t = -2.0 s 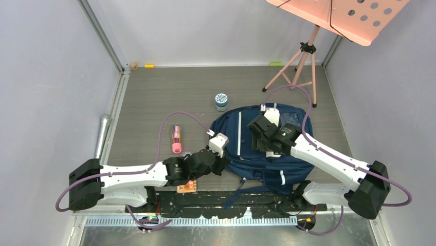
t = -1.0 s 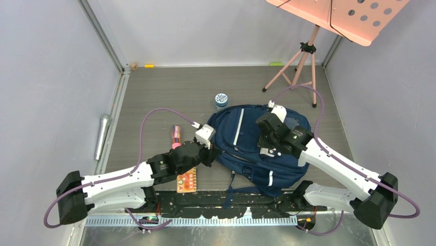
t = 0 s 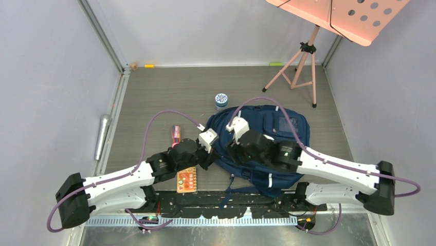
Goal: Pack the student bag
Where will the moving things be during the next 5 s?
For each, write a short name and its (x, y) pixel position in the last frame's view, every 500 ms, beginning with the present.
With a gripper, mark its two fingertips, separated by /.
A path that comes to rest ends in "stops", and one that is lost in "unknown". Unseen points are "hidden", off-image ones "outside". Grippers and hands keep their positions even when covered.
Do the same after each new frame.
robot's left gripper: (219, 155)/(219, 155) (215, 159)/(215, 159) (212, 158)/(212, 158) (201, 154)/(213, 158) (210, 148)/(221, 154) (217, 150)/(225, 155) (219, 152)/(228, 157) (222, 155)/(223, 155) stops
robot's right gripper: (230, 154)/(242, 143) (226, 159)/(234, 148) (226, 153)/(226, 153) (232, 147)/(232, 147) (234, 146)/(234, 146) (234, 146)/(234, 146) (236, 146)/(236, 146) (237, 146)/(237, 146) (236, 150)/(246, 143) (234, 155)/(246, 144) (229, 157)/(241, 144)

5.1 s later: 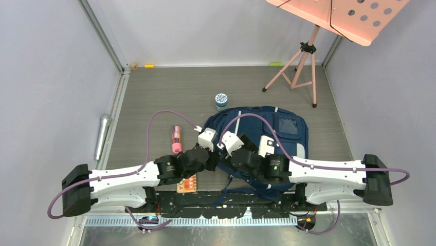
navy blue backpack: (258, 149) (258, 149) (258, 150) (259, 150) (260, 151) (260, 151) (261, 151) (263, 150) (268, 147) stops
robot's left gripper: (220, 156)/(221, 156) (220, 155)/(221, 155) (214, 143)/(215, 143) (215, 128)/(216, 128) (218, 127)/(218, 127) (218, 132)/(218, 132) (218, 132)/(219, 132) (218, 131)/(219, 131) (223, 130)/(224, 130) (227, 124)/(228, 124) (236, 120)/(237, 120)
robot's right gripper: (230, 156)/(242, 143) (233, 150)/(235, 148) (239, 149)/(240, 148) (243, 148)/(244, 147) (241, 149)/(247, 145) (223, 149)/(236, 138) (218, 142)/(231, 133) (228, 136)/(231, 135) (243, 137)/(244, 136) (250, 141)/(252, 140) (255, 141)/(256, 140)

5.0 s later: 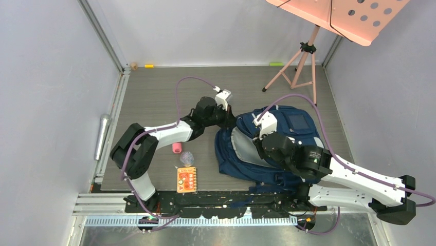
small jar with blue patterned lid: hidden (221, 101) (221, 101) (221, 103) (220, 107) (225, 111) (240, 145) (251, 144) (251, 138) hidden hidden
robot's left gripper: (236, 120)/(236, 120) (212, 105)/(227, 110) (209, 98)/(226, 101) (214, 98)/(230, 101) (215, 104)/(227, 107) (217, 102)/(228, 105) (236, 142)/(245, 149) (249, 138)/(258, 145) (234, 133)/(250, 144) (246, 140)/(253, 145) (261, 130)/(268, 135)
robot's right gripper: (255, 141)/(256, 140) (258, 138)/(260, 137) (257, 137)/(259, 136) (256, 137)/(258, 136) (256, 137)/(258, 136) (260, 133)/(262, 132) (259, 130)/(261, 129) (259, 130)/(261, 129) (259, 130)/(261, 129) (258, 130)/(261, 129) (264, 127)/(266, 127)

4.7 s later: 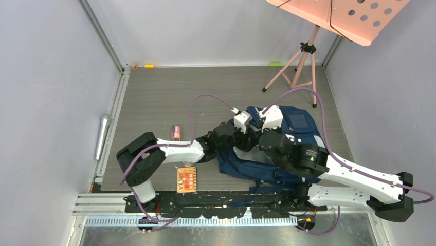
pink-capped pencil tube: (176, 139) (176, 139) (176, 139) (176, 139) (176, 139) (177, 139) (197, 123) (224, 140) (243, 143) (254, 144) (256, 145)
robot's left gripper: (252, 136)/(258, 141) (257, 130)/(267, 137) (222, 130)/(239, 140) (165, 142)/(184, 140) (167, 149)/(184, 146) (174, 147)/(181, 145) (189, 133)/(196, 134) (215, 149)/(220, 154) (235, 149)/(239, 156) (244, 145)/(248, 152) (239, 139)/(247, 154)

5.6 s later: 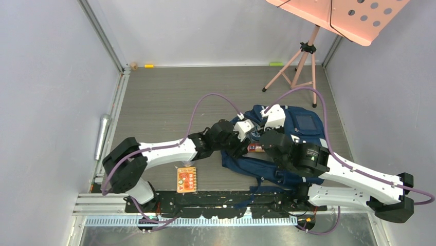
clear tub of paper clips: (187, 158) hidden hidden (187, 158) (188, 158) (193, 159) (192, 158) (211, 146) (234, 134) hidden hidden
robot's left gripper: (242, 143)/(248, 151) (247, 141)/(252, 145) (230, 131)/(244, 143) (181, 150)/(201, 152) (171, 158)/(191, 157) (181, 155)/(200, 155) (186, 158)/(197, 159) (194, 148)/(204, 149) (247, 135)/(254, 137) (268, 137)/(276, 140) (258, 134)/(274, 143)

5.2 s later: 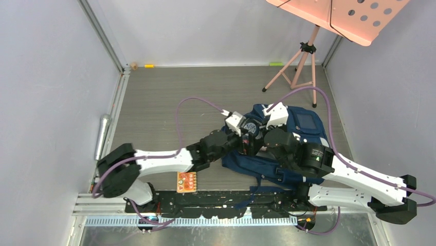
navy blue backpack: (274, 145) (275, 145) (276, 146) (276, 146) (275, 146) (266, 149) (250, 155) (245, 154) (239, 146) (234, 135) (229, 124)
pink-capped pencil tube: (255, 145) (253, 147) hidden hidden hidden (236, 147) (221, 150) (219, 152) hidden hidden hidden
robot's left gripper: (249, 131)/(265, 142) (204, 129)/(223, 134) (216, 132)/(232, 135) (213, 132)/(229, 132) (223, 138)/(231, 137) (217, 134)/(218, 135) (203, 136)/(204, 136) (201, 135)/(202, 136) (203, 118)/(204, 119) (215, 97)/(216, 98) (219, 75)/(220, 76)
robot's right gripper: (264, 125)/(266, 124) (256, 131)/(258, 131) (239, 153)/(246, 150) (244, 119)/(262, 116) (236, 116)/(249, 113) (231, 122)/(240, 120) (221, 116)/(236, 112) (219, 115)/(231, 111) (216, 109)/(227, 108) (221, 94)/(229, 93) (238, 92)/(253, 91)

